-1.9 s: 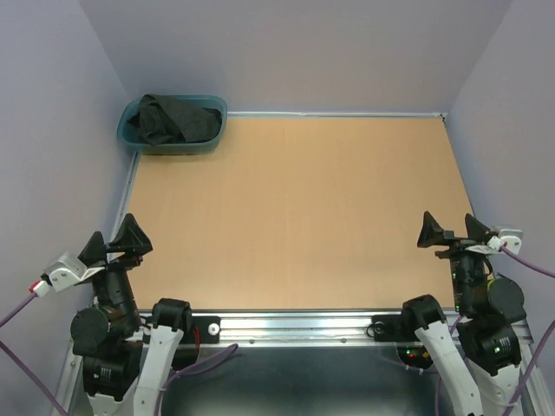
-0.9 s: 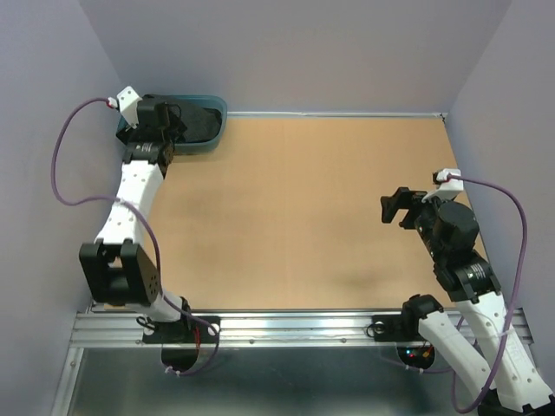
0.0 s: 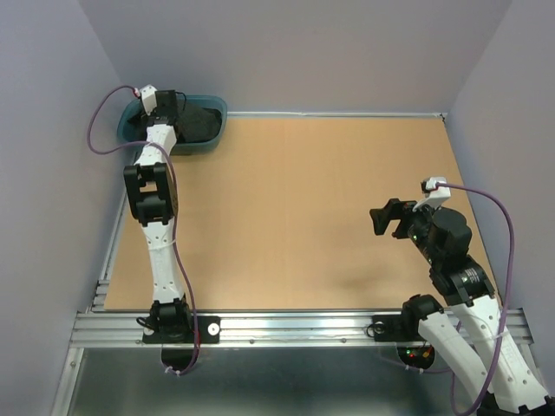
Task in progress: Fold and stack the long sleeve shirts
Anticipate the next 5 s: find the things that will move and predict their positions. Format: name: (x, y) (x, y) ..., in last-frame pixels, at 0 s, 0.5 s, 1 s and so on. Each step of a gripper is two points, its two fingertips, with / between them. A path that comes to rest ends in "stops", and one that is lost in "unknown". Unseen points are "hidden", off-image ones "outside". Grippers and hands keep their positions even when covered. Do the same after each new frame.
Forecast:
dark pinstriped long sleeve shirt: (173, 120) (175, 112) (220, 155) (265, 198) (301, 232) (301, 232) (300, 231) (310, 224) (315, 224) stops
robot's left gripper: (158, 134)/(163, 131) (156, 51)/(156, 51) outside (293, 173)/(315, 182) (243, 213)/(268, 207) (238, 224)/(261, 216) (246, 221)/(262, 214) (234, 209)/(247, 198) (220, 200)/(238, 187) (258, 220)/(282, 214) (269, 221)/(290, 214)
robot's right gripper: (372, 208)/(400, 206) (375, 207)/(404, 205) (387, 204)/(417, 203) (382, 203)/(412, 204) (351, 212)/(377, 213) (318, 231)/(343, 223) (334, 217)/(335, 216) (414, 179)/(414, 179) (398, 206)/(421, 219) (345, 215)/(368, 219) (342, 227)/(366, 228)

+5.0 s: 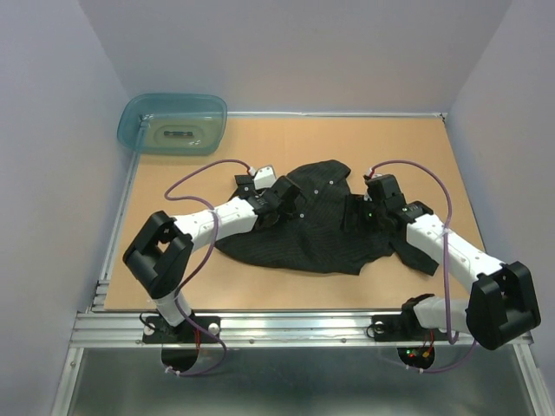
dark pinstriped long sleeve shirt: (316, 225) (316, 224) (316, 223) (317, 223) (317, 223) (312, 227) (310, 229) (308, 229) (306, 230) (305, 230) (301, 230)
robot's left gripper: (269, 221)/(290, 214) (272, 234)/(286, 230) (272, 228)/(272, 227) (256, 219)/(256, 219) (251, 216)/(251, 216) (227, 218)/(227, 218) (218, 216)/(219, 216) stops
robot's right gripper: (342, 227)/(366, 228) (344, 229)/(368, 230) (339, 232)/(362, 231) (368, 210)/(395, 220) (360, 219)/(387, 223) (334, 231)/(359, 225) (320, 245)/(341, 232) (315, 247)/(333, 231) (314, 241)/(321, 234) (299, 245)/(309, 233) (287, 241)/(296, 228)

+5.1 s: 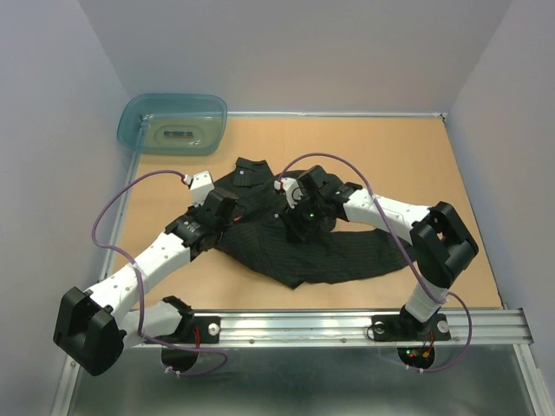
dark pinstriped long sleeve shirt: (301, 231) (266, 216) (134, 171) (203, 243) (242, 247) (247, 240) (250, 232) (250, 231) (249, 229) (244, 217) (244, 217)
robot's left gripper: (216, 219)/(216, 218) (176, 162)/(176, 162) (21, 57)/(21, 57) (205, 14)/(205, 14) (231, 151)/(256, 147) (218, 238)/(241, 226) (225, 211)/(247, 202) (187, 205)/(209, 188) (172, 242)/(192, 223) (175, 247)/(194, 226) (174, 252)/(190, 229)
robot's right gripper: (287, 241)/(294, 231) (269, 217)/(269, 217) (234, 172)/(234, 172) (283, 192)/(283, 192) (353, 200)/(368, 202) (295, 257)/(313, 236) (287, 305)/(294, 280) (274, 287)/(279, 267) (270, 275)/(275, 258) (270, 247)/(278, 236) (262, 237)/(272, 219)

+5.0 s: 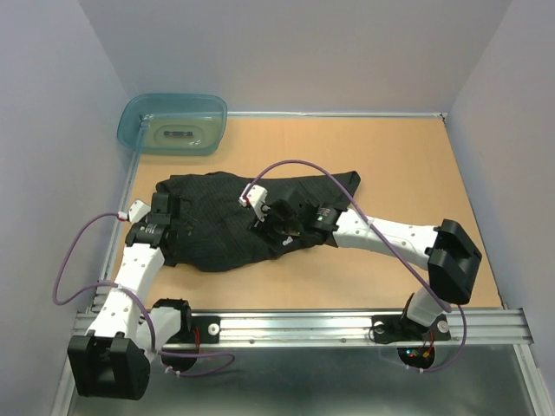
dark pinstriped long sleeve shirt: (244, 217) (244, 217) (245, 216) (223, 217) (165, 202) (237, 220) (278, 214) (301, 210) (304, 208) (305, 205) (308, 201)
robot's left gripper: (174, 252)/(190, 229) (185, 264)/(197, 243) (192, 257)/(194, 255) (135, 176)/(135, 176) (58, 100)/(58, 100) (243, 83)/(243, 83) (306, 113)/(309, 113) (282, 111)/(313, 109) (222, 224)/(248, 219) (214, 221)/(236, 211) (211, 203)/(235, 191)
robot's right gripper: (262, 237)/(272, 219) (268, 256)/(275, 237) (270, 261)/(271, 259) (241, 245)/(241, 245) (224, 212)/(224, 212) (278, 183)/(278, 183) (363, 183)/(363, 183) (359, 177)/(383, 183) (336, 217)/(348, 220) (353, 206)/(363, 210) (308, 203)/(328, 196)

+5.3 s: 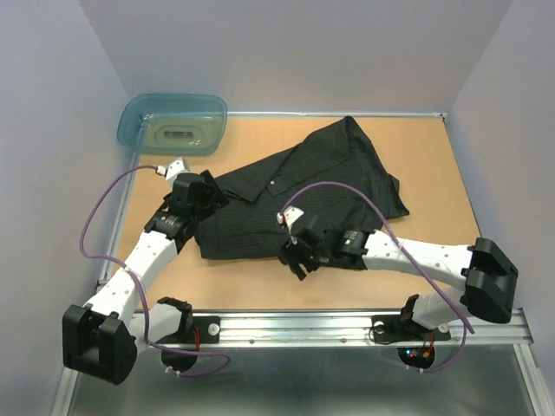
dark pinstriped long sleeve shirt: (310, 199) (310, 199) (310, 197) (310, 207) (310, 215) (310, 215) (319, 214) stops
robot's left gripper: (200, 209)/(224, 195) (202, 225)/(226, 211) (206, 233)/(229, 220) (204, 230)/(227, 216) (204, 233)/(227, 220) (207, 234)/(230, 221) (209, 234)/(231, 220) (204, 229)/(225, 211) (209, 263)/(227, 244) (216, 256)/(227, 245) (218, 251)/(218, 251)
robot's right gripper: (293, 266)/(309, 250) (310, 261)/(323, 250) (307, 242)/(307, 242) (305, 260)/(316, 243) (347, 200)/(369, 201) (374, 204)/(388, 215) (394, 190)/(407, 205) (394, 183)/(413, 200) (389, 221)/(405, 238) (389, 233)/(399, 246) (392, 242)/(392, 242)

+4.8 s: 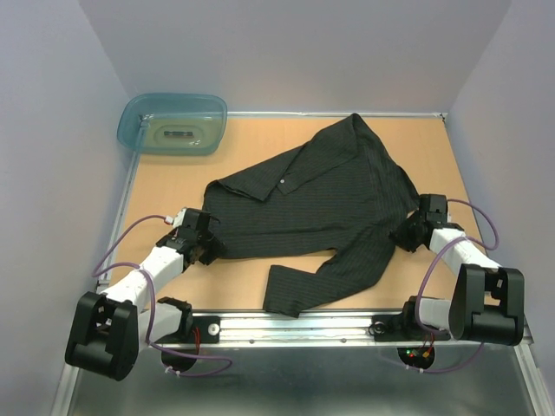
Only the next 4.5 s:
robot's left gripper: (219, 253)/(224, 248) (212, 243)/(213, 243) (206, 240)/(207, 239) (205, 222)/(209, 219) (207, 224)/(213, 219) (209, 217)/(215, 213) (201, 215)/(216, 205) (198, 229)/(217, 216) (245, 243)/(268, 244) (268, 266)/(287, 272)
robot's right gripper: (390, 236)/(394, 242) (397, 241)/(397, 241) (405, 218)/(405, 218) (402, 209)/(402, 209) (403, 209)/(403, 209) (404, 225)/(404, 225) (406, 221)/(413, 228) (396, 215)/(414, 232) (388, 231)/(406, 247) (389, 231)/(407, 247)

